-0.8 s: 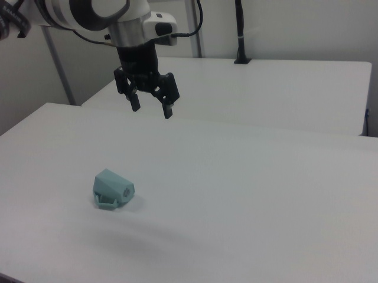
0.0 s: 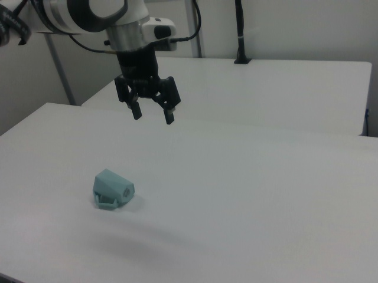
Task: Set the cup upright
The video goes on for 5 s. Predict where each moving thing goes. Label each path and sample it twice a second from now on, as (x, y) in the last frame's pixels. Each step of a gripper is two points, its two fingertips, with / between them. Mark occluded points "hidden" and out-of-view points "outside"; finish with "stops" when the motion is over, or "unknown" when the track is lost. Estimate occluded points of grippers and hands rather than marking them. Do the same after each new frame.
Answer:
teal mug: (113, 189) (113, 189) (113, 189) (113, 189) (113, 189) (113, 189) (113, 189) (114, 186) (114, 177) (115, 167) (119, 160)
gripper: (170, 120)/(140, 116) (121, 114)/(99, 114) (103, 138)/(87, 144) (95, 153)/(83, 162) (102, 164)/(92, 175) (109, 170)/(100, 182) (111, 175)/(106, 182) (111, 175)/(109, 178) (114, 173)/(113, 175) (118, 155)/(117, 155) (130, 152)/(130, 152)

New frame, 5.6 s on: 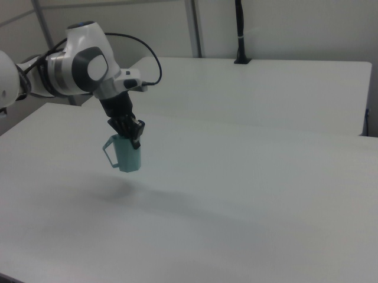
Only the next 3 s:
teal mug: (125, 153) (133, 162) (140, 171) (140, 174) stops
gripper: (138, 147)/(137, 146) (153, 157)/(152, 156) (153, 166)/(152, 166) (152, 170)/(151, 169) (157, 174)/(146, 168) (155, 159)/(135, 150) (161, 125)/(136, 118)

